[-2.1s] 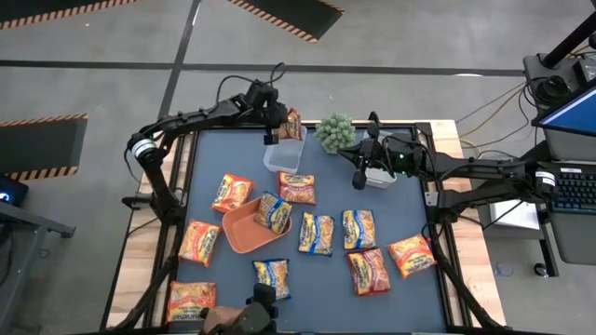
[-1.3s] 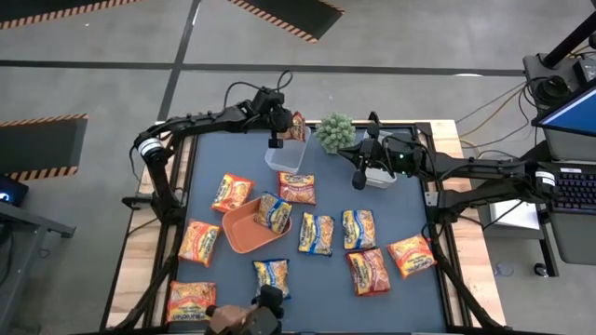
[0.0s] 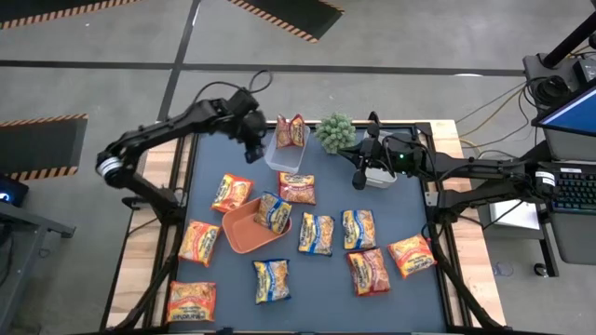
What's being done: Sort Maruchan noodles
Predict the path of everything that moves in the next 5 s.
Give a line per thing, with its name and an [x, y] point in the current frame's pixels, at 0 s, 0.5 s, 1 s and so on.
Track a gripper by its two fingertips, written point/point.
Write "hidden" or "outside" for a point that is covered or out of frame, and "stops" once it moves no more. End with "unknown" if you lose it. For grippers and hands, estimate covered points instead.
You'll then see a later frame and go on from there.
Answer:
robot's left gripper: [260, 142]/[262, 148] [231, 173]/[236, 177] [225, 178]/[233, 183] [222, 180]/[231, 185] [221, 166]/[229, 170] [234, 165]/[241, 172] [242, 158]/[246, 165] [238, 157]/[245, 165] [238, 162]/[244, 168] [239, 165]/[239, 165] [244, 148]/[244, 148]

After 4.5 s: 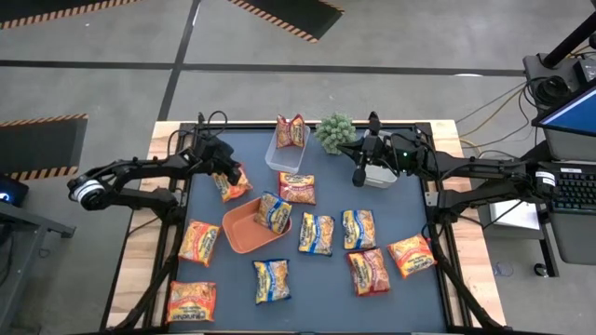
orange noodle packet: [232, 182] [233, 181] [234, 181] [235, 181] [236, 175] [237, 172] stops
robot's left gripper: [239, 165]/[239, 165] [244, 148]/[244, 148] [245, 172]/[245, 172] [234, 181]/[234, 181] [237, 168]/[237, 168] [236, 174]/[236, 174] [227, 164]/[233, 166] [234, 153]/[242, 158] [235, 156]/[242, 160] [240, 157]/[244, 159] [242, 153]/[242, 153]
robot's right gripper: [336, 146]/[336, 146] [332, 154]/[332, 154] [313, 157]/[313, 157] [301, 158]/[301, 158] [304, 169]/[304, 169] [312, 175]/[312, 175] [317, 176]/[317, 176] [322, 164]/[322, 164] [324, 167]/[324, 167] [324, 167]/[324, 167] [321, 164]/[321, 164]

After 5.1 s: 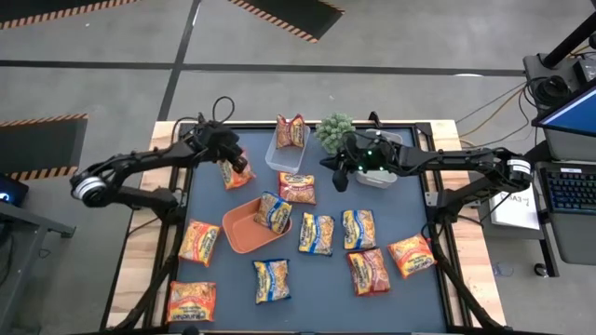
orange noodle packet: [237, 168] [243, 162] [250, 162] [252, 162] [252, 163] [253, 162] [254, 160] [258, 157] [260, 148] [262, 140] [264, 139]
robot's left gripper: [242, 151]/[242, 151] [244, 148]/[244, 148] [244, 149]/[244, 149] [240, 161]/[241, 161] [235, 169]/[243, 174] [234, 170]/[244, 175] [243, 171]/[246, 172] [247, 167]/[247, 167] [248, 158]/[248, 158] [252, 154]/[252, 154] [255, 155]/[255, 155]
robot's right gripper: [319, 162]/[319, 162] [309, 152]/[309, 152] [276, 149]/[277, 147] [276, 153]/[282, 146] [286, 161]/[290, 154] [291, 164]/[295, 158] [290, 163]/[293, 157] [274, 162]/[278, 153] [268, 154]/[274, 141] [278, 143]/[285, 136] [271, 142]/[278, 134]

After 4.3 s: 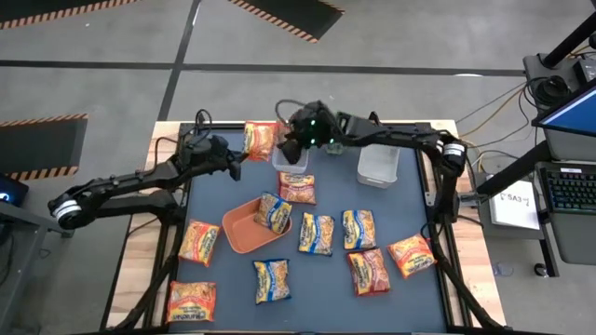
orange noodle packet: [261, 140] [263, 140] [266, 139] [271, 139] [286, 148] [309, 174] [312, 179] stops
robot's left gripper: [248, 154]/[248, 154] [254, 155]/[254, 155] [259, 154]/[259, 154] [261, 153]/[261, 153] [259, 150]/[261, 156] [268, 159]/[267, 173] [279, 168]/[276, 184] [299, 171]/[295, 184] [306, 175]/[301, 187] [305, 178]/[304, 184] [305, 180]/[303, 185]
robot's right gripper: [278, 144]/[284, 136] [275, 142]/[282, 135] [269, 140]/[275, 134] [270, 141]/[272, 138] [290, 148]/[291, 144] [315, 180]/[315, 174] [317, 183]/[316, 178] [317, 183]/[316, 177] [317, 183]/[316, 177] [316, 182]/[316, 175] [323, 180]/[324, 165]

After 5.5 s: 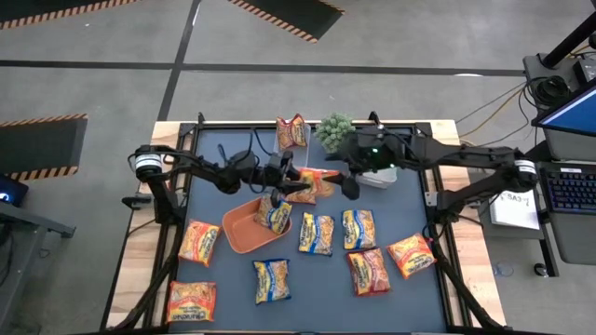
orange noodle packet: [317, 182] [318, 181] [318, 181] [337, 165] [362, 147] [377, 140] [379, 140] stops
robot's left gripper: [311, 181]/[310, 186] [312, 179]/[311, 184] [312, 178]/[310, 186] [307, 168]/[303, 183] [296, 162]/[291, 178] [295, 161]/[290, 178] [295, 161]/[290, 178] [295, 161]/[290, 178] [295, 161]/[290, 178] [296, 161]/[291, 177] [298, 173]/[295, 187]
robot's right gripper: [323, 179]/[325, 161] [320, 181]/[320, 168] [321, 178]/[321, 172] [335, 175]/[335, 169] [368, 149]/[370, 144] [384, 143]/[386, 138] [378, 145]/[380, 141] [375, 145]/[378, 138] [379, 138]/[383, 129] [375, 128]/[380, 119] [352, 150]/[357, 143]

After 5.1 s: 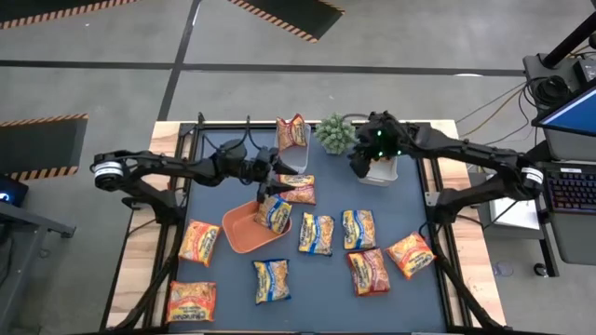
dark red noodle packet: [296, 188] [296, 188] [296, 188] [296, 188] [295, 187] [294, 187] [294, 187] [293, 187] [293, 186] [292, 185] [297, 175]
robot's left gripper: [297, 175]/[294, 188] [277, 178]/[279, 189] [275, 173]/[277, 178] [280, 177]/[282, 179] [279, 182]/[280, 184] [278, 185]/[279, 187] [280, 185]/[281, 187] [281, 185]/[282, 187] [284, 184]/[286, 185] [286, 174]/[287, 176] [281, 164]/[281, 166]
robot's right gripper: [347, 157]/[351, 150] [323, 183]/[327, 179] [313, 190]/[318, 185] [310, 189]/[318, 182] [307, 188]/[316, 181] [307, 185]/[317, 178] [304, 187]/[314, 182] [294, 188]/[300, 183] [296, 186]/[299, 183] [297, 183]/[298, 182] [301, 175]/[302, 173]

